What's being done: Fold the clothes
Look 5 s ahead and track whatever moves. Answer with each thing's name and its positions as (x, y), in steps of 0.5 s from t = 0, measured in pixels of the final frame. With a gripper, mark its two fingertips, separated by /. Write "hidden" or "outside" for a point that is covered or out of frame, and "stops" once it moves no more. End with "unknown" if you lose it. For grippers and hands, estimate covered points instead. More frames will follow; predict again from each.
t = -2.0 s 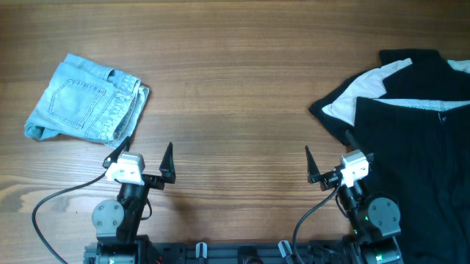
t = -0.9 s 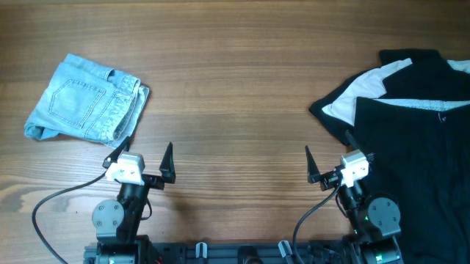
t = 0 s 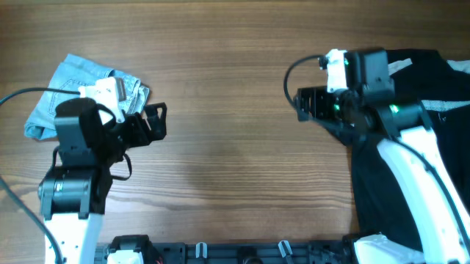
black shorts: (420, 180) (420, 180) (373, 165) (327, 150) (300, 148) (281, 146) (235, 132) (214, 126) (214, 126) (216, 127) (220, 129)
folded light blue denim shorts: (87, 101) (87, 101) (87, 101) (87, 101) (87, 101) (87, 101) (73, 104) (65, 106) stops
robot's left gripper: (127, 111)/(165, 106) (135, 115)/(170, 110) (135, 115)/(170, 110) (121, 110)/(161, 108) (219, 87)/(241, 97) (234, 96)/(234, 96) (150, 83)/(150, 83) (138, 78)/(152, 75) (136, 101)/(155, 97) (140, 116)/(161, 111) (138, 120)/(163, 115)
robot's right gripper: (296, 100)/(333, 96) (355, 109)/(377, 122) (387, 99)/(387, 99) (203, 130)/(228, 114) (299, 88)/(336, 90) (292, 94)/(325, 98) (295, 99)/(331, 104) (302, 103)/(313, 105) (356, 105)/(356, 105) (302, 116)/(318, 122) (313, 126)/(333, 132)

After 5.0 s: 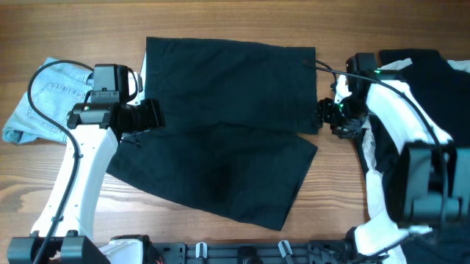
black shorts: (220, 129) (220, 129) (220, 128) (231, 120) (233, 114) (219, 111) (217, 111) (219, 113) stops
robot's left gripper: (138, 120)/(163, 115) (135, 119)/(160, 114) (134, 118)/(160, 113) (137, 113)/(156, 109) (167, 109)/(174, 108) (143, 91)/(143, 91) (138, 95)/(138, 95) (125, 93)/(137, 89) (117, 137)/(134, 127) (135, 186)/(143, 175) (140, 180)/(140, 180)
robot's right gripper: (313, 126)/(333, 132) (326, 138)/(326, 138) (304, 146)/(316, 150) (322, 118)/(342, 125) (300, 122)/(322, 127) (305, 121)/(329, 127) (292, 186)/(304, 192) (301, 193)/(318, 202) (305, 153)/(321, 160) (305, 153)/(326, 161) (302, 191)/(317, 200)

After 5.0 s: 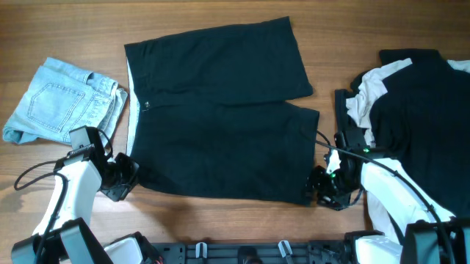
black shorts: (220, 114) (221, 114) (221, 112) (223, 110) (220, 110) (208, 112) (206, 112) (210, 113) (210, 113) (216, 113) (235, 115)
robot's left gripper: (140, 180)/(140, 180) (139, 179)/(139, 179) (140, 181)/(140, 181) (123, 171)/(123, 170) (94, 117)/(94, 117) (98, 88)/(98, 87) (108, 83)/(109, 82) (109, 84)/(109, 83) (110, 82)/(112, 81) (120, 120)/(142, 107) (121, 129)/(145, 114)
robot's right gripper: (301, 193)/(317, 202) (296, 197)/(311, 208) (303, 199)/(303, 199) (332, 149)/(333, 149) (320, 79)/(321, 79) (309, 72)/(311, 72) (266, 103)/(279, 104) (285, 92)/(286, 92) (290, 85)/(291, 85) (293, 119)/(313, 124) (322, 114)/(347, 122)

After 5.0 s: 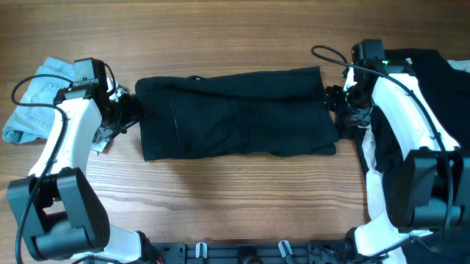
black shorts: (236, 115) (243, 114) (250, 114) (250, 118) (254, 121) (253, 121) (254, 123) (249, 126) (241, 126) (221, 123) (208, 123)
robot's left gripper: (121, 129)/(145, 114) (159, 136)/(163, 134) (152, 141)/(172, 133) (157, 120)/(164, 117) (169, 108)/(176, 107) (147, 105)/(167, 101) (188, 146)/(188, 146) (146, 130)/(159, 122) (149, 129)/(177, 121) (191, 124)/(191, 124) (170, 101)/(171, 101)
robot's right gripper: (322, 112)/(347, 120) (294, 80)/(301, 84) (318, 84)/(331, 95) (327, 149)/(327, 149) (340, 147)/(341, 147) (335, 156)/(350, 165) (305, 134)/(307, 135) (310, 127)/(314, 128) (286, 153)/(287, 153) (286, 153)/(286, 153) (298, 138)/(306, 139)

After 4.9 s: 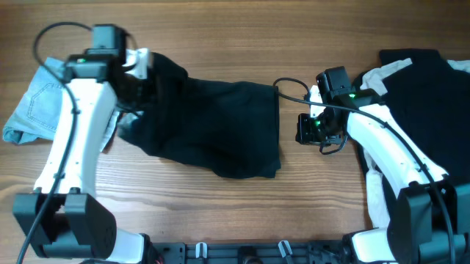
black shorts: (203, 121) (235, 131) (247, 133) (256, 136) (256, 136) (256, 136) (255, 132) (256, 132) (254, 133) (244, 133) (252, 133)
robot's left gripper: (158, 100)/(158, 100) (237, 114)/(237, 114) (254, 106)/(254, 106) (266, 123)/(266, 123) (274, 119)/(275, 119) (263, 120)/(276, 120) (233, 122)/(239, 122) (231, 127)/(243, 127) (228, 129)/(243, 130) (220, 107)/(236, 107) (223, 89)/(237, 90)
robot's right gripper: (297, 139)/(305, 140) (300, 138)/(309, 140) (300, 139)/(310, 140) (303, 138)/(303, 138) (295, 140)/(295, 140) (298, 145)/(299, 145) (291, 115)/(304, 118) (308, 112)/(319, 116) (280, 175)/(280, 175) (280, 132)/(292, 133) (302, 133)/(302, 133)

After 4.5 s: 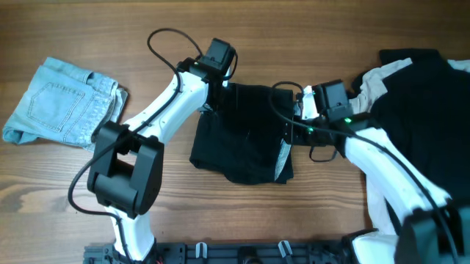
black shorts: (244, 133) (252, 133) (261, 133) (259, 128) (252, 126) (255, 127) (263, 131) (139, 96) (81, 90) (72, 97) (71, 102)
robot's left gripper: (220, 107)/(236, 107) (223, 89)/(237, 90) (205, 105)/(226, 105) (223, 153)/(223, 153) (192, 109)/(200, 107) (215, 146)/(232, 136) (244, 138)/(244, 138) (119, 73)/(120, 72) (58, 80)/(59, 78) (30, 115)/(37, 102) (55, 107)/(55, 107)
robot's right gripper: (280, 132)/(292, 133) (302, 133)/(302, 133) (304, 135)/(324, 140) (301, 122)/(316, 124) (286, 128)/(287, 128) (292, 130)/(292, 131) (292, 131)/(292, 131) (293, 117)/(301, 119) (286, 112)/(301, 115) stops

